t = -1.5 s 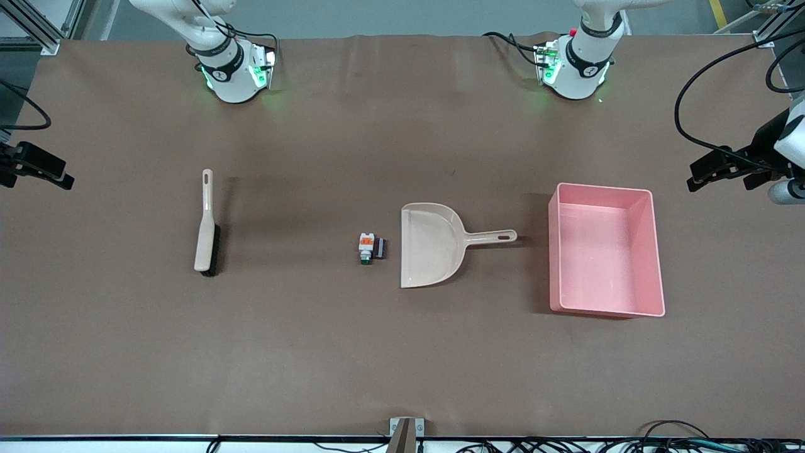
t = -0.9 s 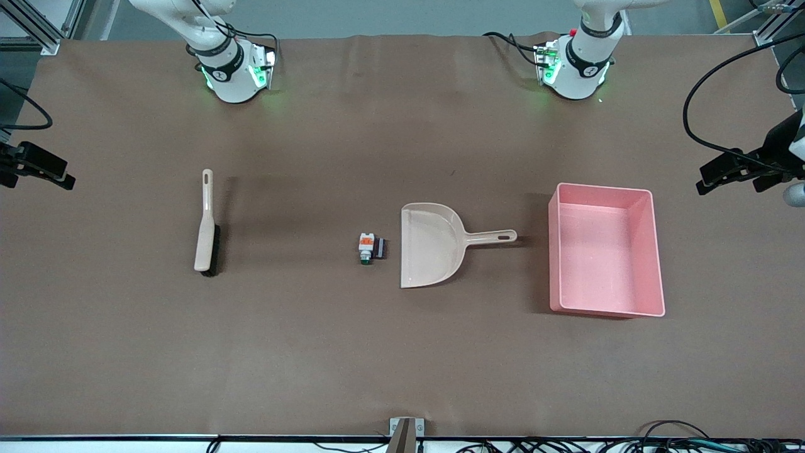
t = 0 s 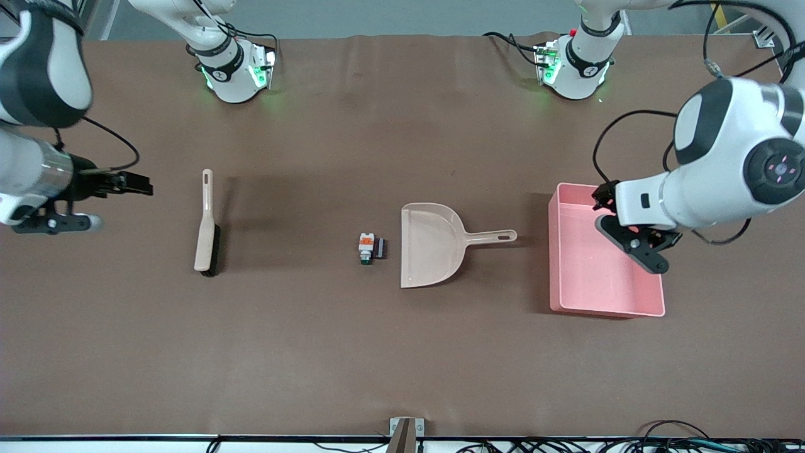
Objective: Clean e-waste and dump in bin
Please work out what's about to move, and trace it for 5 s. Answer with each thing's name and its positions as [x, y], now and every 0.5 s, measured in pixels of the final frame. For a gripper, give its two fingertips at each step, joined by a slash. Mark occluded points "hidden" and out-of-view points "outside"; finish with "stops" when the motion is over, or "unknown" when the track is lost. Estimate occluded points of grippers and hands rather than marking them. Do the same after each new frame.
beige hand brush: [208, 230] [208, 230] [208, 230] [208, 230] [208, 230] [208, 229] [213, 229] [226, 232] [247, 232] [285, 228] [312, 231]
robot's left gripper: [598, 211]/[633, 241] [567, 228]/[585, 265] [537, 237]/[549, 273] [490, 220]/[500, 253] [486, 226]/[495, 257] [474, 226]/[480, 253] [472, 229]/[478, 253] [473, 235]/[477, 252] [473, 238]/[475, 249] stops
robot's right gripper: [111, 194]/[153, 191] [157, 201]/[193, 198] [174, 206]/[207, 204] [184, 213]/[216, 211] [195, 214]/[222, 212] [205, 211]/[216, 211] [205, 211]/[214, 210] [212, 215]/[221, 214] [245, 212]/[254, 211] [282, 208]/[291, 208] [313, 212]/[322, 213]

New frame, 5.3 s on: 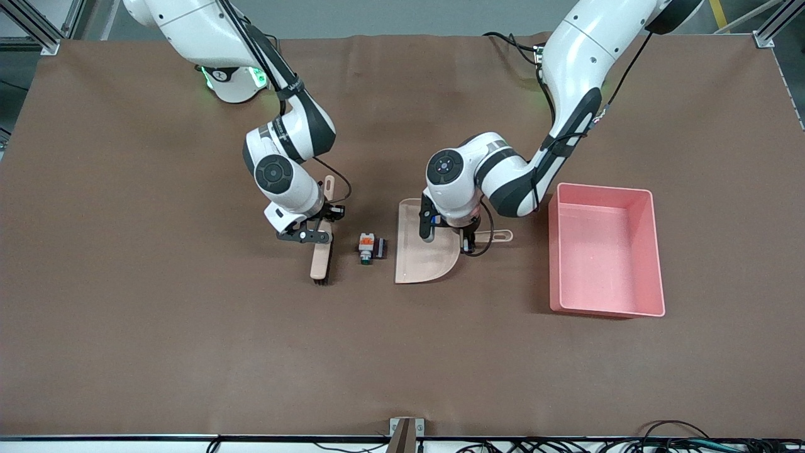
beige hand brush: [323, 235] [343, 234] [366, 231] [394, 227] [397, 228] [354, 253] [291, 268] [227, 281] [163, 293] [171, 267] [179, 246]
beige dustpan: [435, 240] [435, 240] [435, 240] [435, 240] [435, 242] [439, 250] [476, 251] [519, 249] [562, 248] [599, 242] [632, 236]
white and orange push-button switch: [366, 248] [367, 248] [379, 247] [409, 247] [415, 250] [418, 259] [456, 259] [500, 256] [544, 254] [581, 250] [611, 246]
black cylindrical capacitor: [380, 248] [380, 248] [390, 251] [418, 260] [435, 267] [442, 278] [480, 281] [524, 281] [568, 281] [604, 274] [629, 268]
robot's left gripper: [471, 237]/[471, 248] [471, 237]/[471, 248] [471, 237]/[470, 248] [470, 237]/[470, 248] [471, 238]/[471, 249] [476, 247]/[476, 259] [483, 251]/[485, 263] [525, 244]/[528, 257] [608, 240]/[612, 254] [679, 239]/[682, 253] [670, 231]/[672, 245]
robot's right gripper: [324, 218]/[332, 219] [338, 218]/[347, 219] [370, 211]/[378, 211] [394, 207]/[403, 207] [405, 205]/[414, 205] [355, 231]/[364, 232] [286, 258]/[296, 259] [214, 271]/[223, 272] [166, 267]/[175, 267] [179, 238]/[188, 238] [182, 225]/[190, 225]

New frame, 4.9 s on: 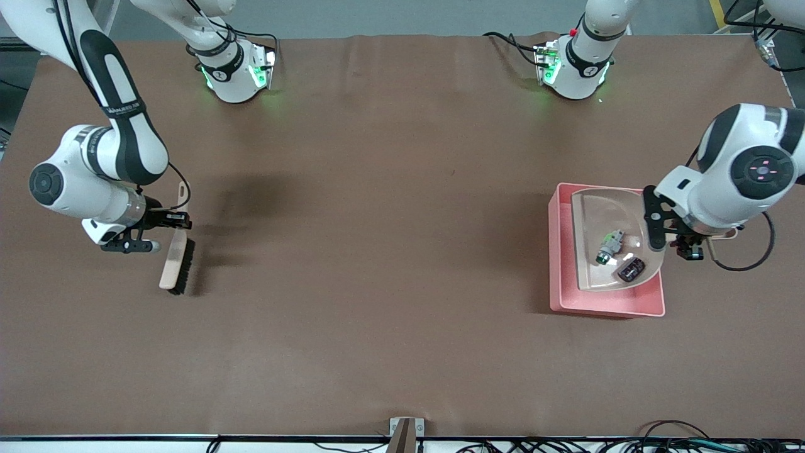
beige dustpan: [629, 238] [642, 228] [654, 218] [666, 209] [655, 218] [644, 228] [564, 232] [482, 237] [443, 240] stops
white and orange push-button switch: [610, 247] [615, 242] [621, 237] [626, 233] [605, 265] [583, 296] stops
black cylindrical capacitor: [631, 269] [622, 264] [612, 258] [602, 253] [584, 238] [566, 223] [566, 223] [566, 223] [567, 224] hidden [570, 227]
robot's left gripper: [675, 233]/[677, 247] [667, 224]/[669, 237] [695, 213]/[697, 226] [716, 204]/[716, 217] [726, 203]/[726, 217] [695, 222]/[697, 236] [552, 246]/[553, 259] [484, 237]/[483, 248] [477, 233]/[478, 253] [541, 259]/[564, 294] [625, 256]/[674, 281]
robot's right gripper: [180, 225]/[188, 225] [184, 223]/[192, 223] [188, 222]/[197, 222] [188, 222]/[200, 222] [184, 223]/[202, 224] [161, 227]/[192, 228] [112, 224]/[148, 223] [67, 205]/[110, 203] [38, 198]/[85, 199] [18, 194]/[67, 196] [12, 182]/[62, 184]

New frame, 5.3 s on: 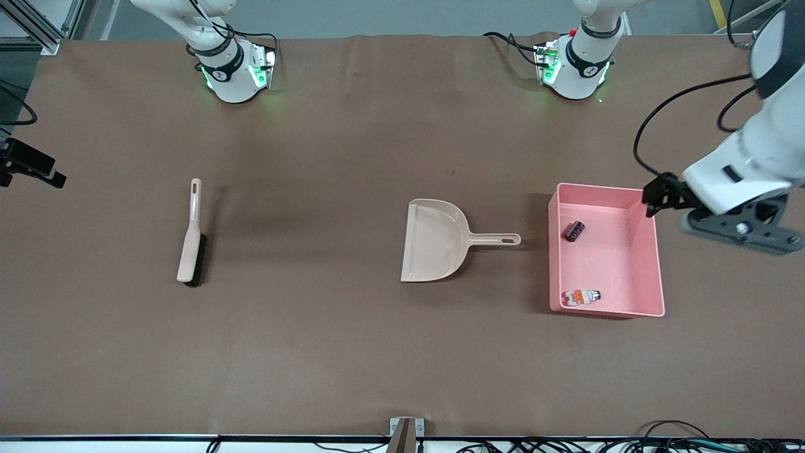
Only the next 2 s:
robot's left gripper: [649, 218]/[706, 232] [668, 188]/[723, 196] [702, 198]/[753, 198] [682, 206]/[734, 207] [657, 212]/[705, 210]

